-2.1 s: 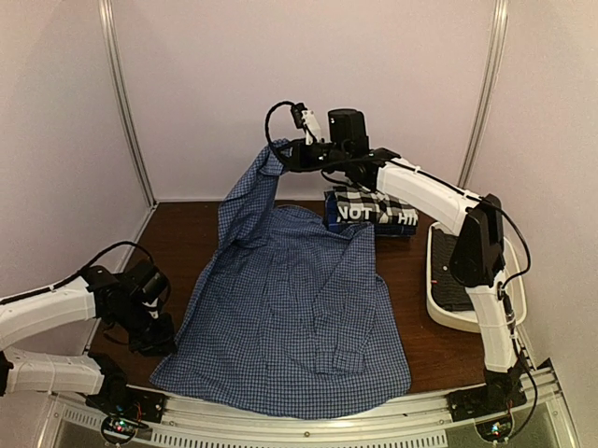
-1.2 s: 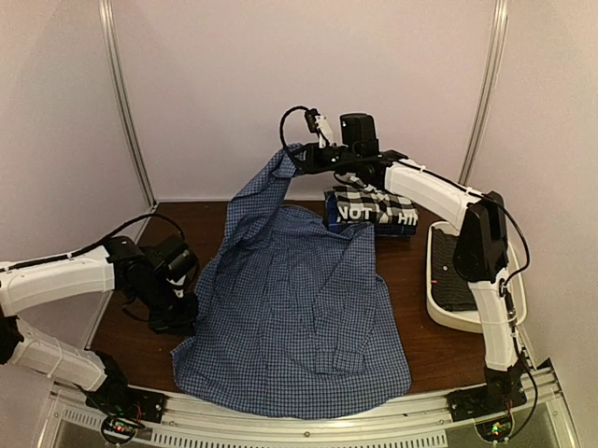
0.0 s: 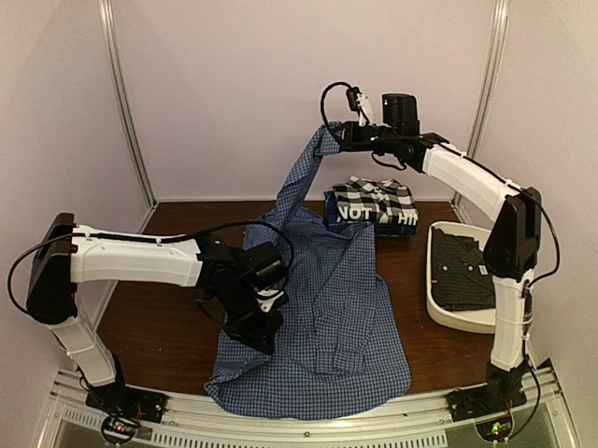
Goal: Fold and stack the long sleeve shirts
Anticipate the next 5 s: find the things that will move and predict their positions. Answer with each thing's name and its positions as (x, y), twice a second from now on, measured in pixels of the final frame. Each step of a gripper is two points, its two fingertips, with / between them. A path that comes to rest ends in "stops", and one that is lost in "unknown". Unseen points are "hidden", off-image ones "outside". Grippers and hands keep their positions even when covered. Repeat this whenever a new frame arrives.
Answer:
blue checked long sleeve shirt: (308, 311) (310, 316) (310, 319) stops
robot's left gripper: (271, 353)/(271, 353) (274, 348)/(290, 351) (248, 346)/(262, 347) (230, 386)/(241, 388) (224, 381)/(236, 384) (212, 301)/(224, 298) (221, 308)/(235, 305) (232, 302)/(249, 298) (271, 311)/(289, 311) (304, 282)/(305, 282) (290, 262)/(290, 262)
robot's right gripper: (330, 134)/(330, 134) (332, 175)/(332, 175) (328, 194)/(328, 194) (323, 199)/(323, 199) (316, 211)/(317, 211) (281, 270)/(281, 270) (238, 283)/(253, 277) (272, 267)/(291, 263) (299, 285)/(317, 282) (318, 271)/(336, 271) (337, 248)/(355, 250)

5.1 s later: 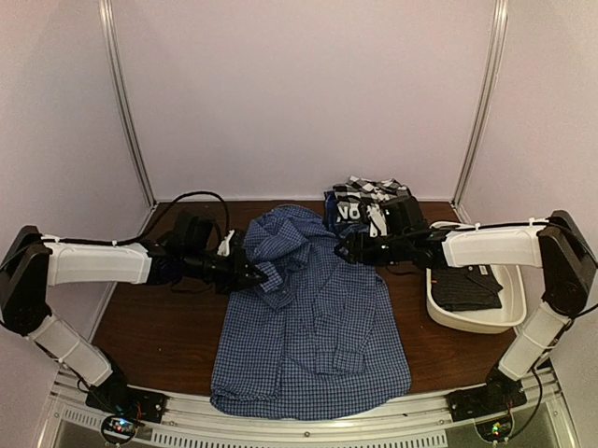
robot's left gripper: (267, 279)/(267, 279) (252, 278)/(252, 278) (243, 237)/(243, 237) (229, 221)/(229, 221) (231, 220)/(231, 220) (231, 221)/(231, 220) (240, 221)/(240, 221) (254, 241)/(254, 241) (258, 230)/(258, 229) stops
robot's right gripper: (334, 252)/(352, 254) (305, 268)/(322, 269) (289, 254)/(305, 256) (280, 254)/(298, 252) (277, 255)/(294, 252) (289, 259)/(292, 258) (305, 239)/(307, 239) (316, 248)/(326, 248) (295, 262)/(313, 261) (279, 268)/(301, 273) (263, 251)/(281, 258)

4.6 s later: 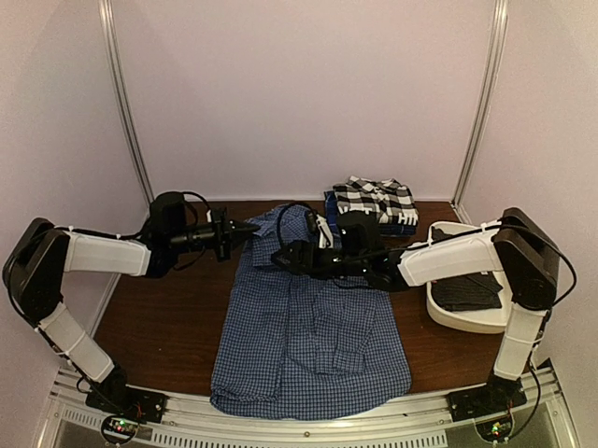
robot's left gripper: (259, 229)/(259, 229) (259, 229)/(259, 228) (261, 233)/(261, 233) (262, 229)/(262, 229) (263, 231)/(263, 231) (256, 248)/(259, 225) (253, 251)/(258, 230) (262, 255)/(268, 239) (255, 262)/(261, 246) (262, 277)/(268, 260) (274, 282)/(280, 268)
robot's right gripper: (271, 259)/(292, 265) (263, 248)/(280, 254) (286, 263)/(311, 270) (263, 262)/(287, 273) (269, 249)/(274, 251) (300, 210)/(300, 210) (358, 173)/(358, 172) (385, 212)/(385, 212) (308, 272)/(309, 272) (295, 243)/(295, 243) (304, 248)/(304, 248)

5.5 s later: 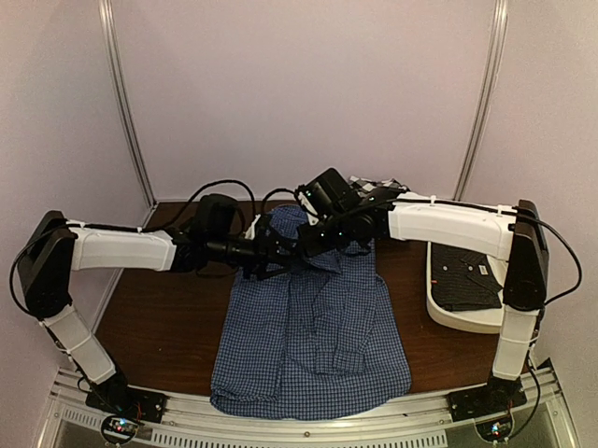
robot's left gripper: (290, 268)/(300, 256) (280, 261)/(288, 253) (254, 289)/(263, 281) (231, 292)/(242, 283) (227, 294)/(238, 286) (242, 305)/(253, 300) (269, 272)/(281, 269) (277, 274)/(286, 272) (281, 276)/(284, 275) (278, 277)/(278, 277) (265, 277)/(265, 277)
robot's right gripper: (306, 241)/(307, 241) (303, 278)/(304, 277) (281, 313)/(281, 312) (271, 333)/(273, 331) (264, 334)/(283, 316) (296, 274)/(315, 270) (304, 259)/(322, 258) (307, 266)/(323, 266) stops

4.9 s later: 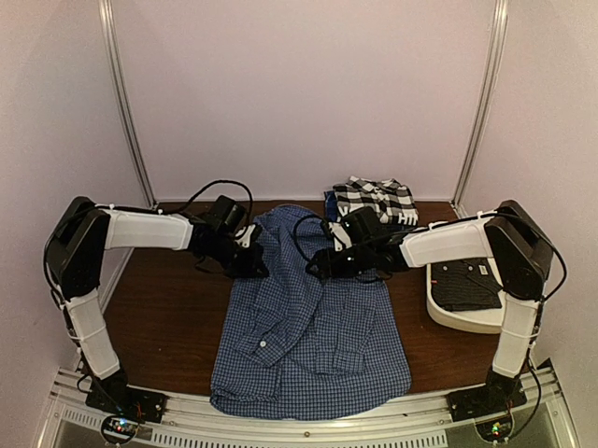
robot's left gripper: (268, 275)/(268, 275) (249, 284)/(249, 284) (238, 285)/(248, 283) (236, 334)/(246, 334) (234, 348)/(244, 348) (237, 348)/(237, 348) (225, 365)/(225, 365) (226, 321)/(232, 321) (224, 252)/(229, 251) (250, 244)/(253, 243) (252, 256)/(255, 255)
robot's right gripper: (307, 270)/(323, 270) (307, 272)/(323, 272) (309, 277)/(326, 276) (314, 278)/(331, 276) (314, 278)/(331, 277) (314, 278)/(332, 277) (306, 273)/(324, 271) (290, 243)/(309, 242) (275, 227)/(292, 227) (279, 228)/(282, 228) (289, 219)/(289, 219)

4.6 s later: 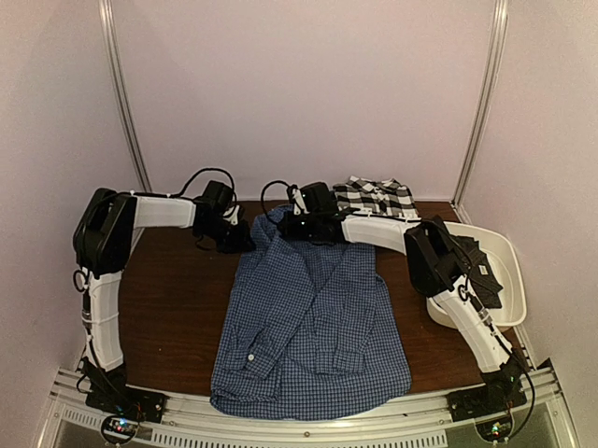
robot's left gripper: (252, 249)/(255, 248) (252, 256)/(254, 255) (252, 253)/(254, 252) (260, 231)/(263, 230) (267, 238)/(269, 237) (264, 230)/(268, 228) (248, 266)/(252, 265) (235, 322)/(242, 321) (227, 339)/(235, 338) (230, 345)/(233, 345) (228, 351)/(228, 351)
robot's right gripper: (280, 226)/(280, 226) (291, 213)/(291, 213) (292, 210)/(306, 210) (288, 223)/(296, 223) (287, 236)/(293, 237) (286, 226)/(296, 230) (283, 208)/(297, 210) (286, 258)/(304, 254) (262, 321)/(280, 306) (264, 326)/(281, 310) (272, 314)/(291, 299)

